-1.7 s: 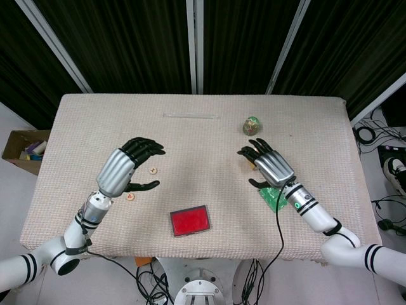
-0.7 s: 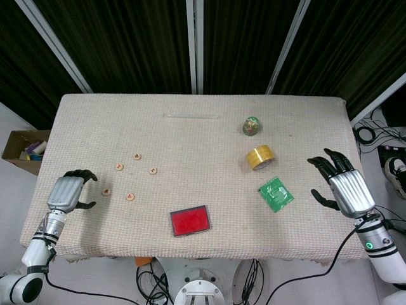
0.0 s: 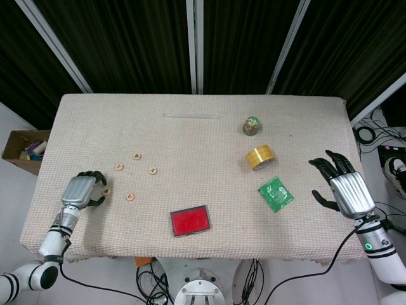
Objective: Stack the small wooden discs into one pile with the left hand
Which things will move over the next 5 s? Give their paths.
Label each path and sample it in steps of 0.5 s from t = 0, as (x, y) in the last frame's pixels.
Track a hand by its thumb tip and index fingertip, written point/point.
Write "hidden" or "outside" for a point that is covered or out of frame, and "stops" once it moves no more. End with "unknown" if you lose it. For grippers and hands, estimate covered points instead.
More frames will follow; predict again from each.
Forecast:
small wooden disc with dark marking: (106, 192) (109, 183) (114, 173) (117, 168) (118, 166) (118, 166) (118, 166) (118, 166) (118, 166) hidden hidden
left robot hand: (104, 197)/(105, 185) (108, 188)/(109, 178) (113, 179)/(114, 170) (117, 173)/(118, 164) (118, 170)/(119, 161) (117, 170)/(118, 162) (117, 170)/(119, 156) (125, 165)/(127, 149) (137, 157)/(138, 147) (137, 160)/(138, 152) (136, 160)/(137, 152)
right robot hand: (313, 191)/(309, 161) (315, 192)/(312, 162) (318, 192)/(315, 163) (320, 192)/(317, 164) (322, 193)/(320, 164) (322, 193)/(320, 165) (322, 193)/(321, 165) (324, 193)/(322, 165) (325, 192)/(324, 165) (328, 192)/(327, 165) (329, 193)/(328, 165)

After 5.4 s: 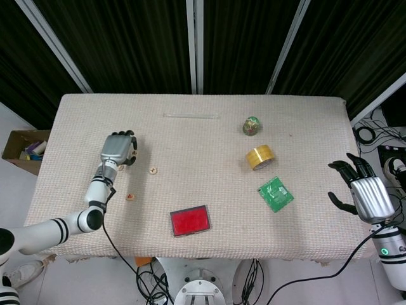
small wooden disc with dark marking: (134, 152) (119, 165) (116, 165) (116, 165) (116, 165) (117, 165) (117, 165) (117, 165) (117, 165) (117, 165) hidden
small wooden disc with dark marking: (153, 171) (153, 171) (153, 171) (153, 171) (153, 171) (153, 171) (153, 171) (153, 171) (153, 171) (151, 168) (128, 155)
left robot hand: (134, 157)/(135, 149) (119, 170)/(121, 161) (116, 169)/(117, 161) (117, 169)/(117, 161) (117, 168)/(117, 161) (117, 168)/(119, 161) (121, 168)/(125, 155) (149, 174)/(153, 162) (153, 176)/(157, 166) (151, 172)/(155, 164) (128, 159)/(131, 151)

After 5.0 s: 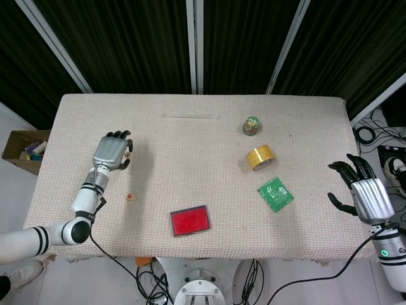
small wooden disc with dark marking: (128, 155) (119, 162) (118, 163) (116, 163) (116, 163) (116, 163) hidden (116, 163) stops
left robot hand: (128, 159)/(131, 151) (119, 166)/(121, 158) (118, 166)/(120, 159) (116, 166)/(117, 159) (116, 167)/(118, 159) (118, 170)/(120, 160) (119, 184)/(124, 171) (124, 196)/(131, 184) (126, 200)/(133, 189) (129, 201)/(134, 193) (128, 196)/(132, 189)

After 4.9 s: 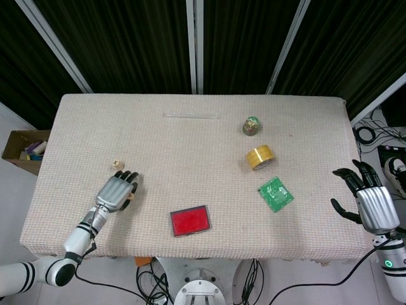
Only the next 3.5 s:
small wooden disc with red marking: (130, 196) (121, 170) (115, 162) stops
left robot hand: (129, 200)/(133, 193) (121, 175)/(124, 166) (115, 166)/(118, 158) (114, 166)/(117, 158) (114, 166)/(116, 158) (111, 165)/(113, 154) (96, 161)/(96, 141) (68, 196)/(64, 169)

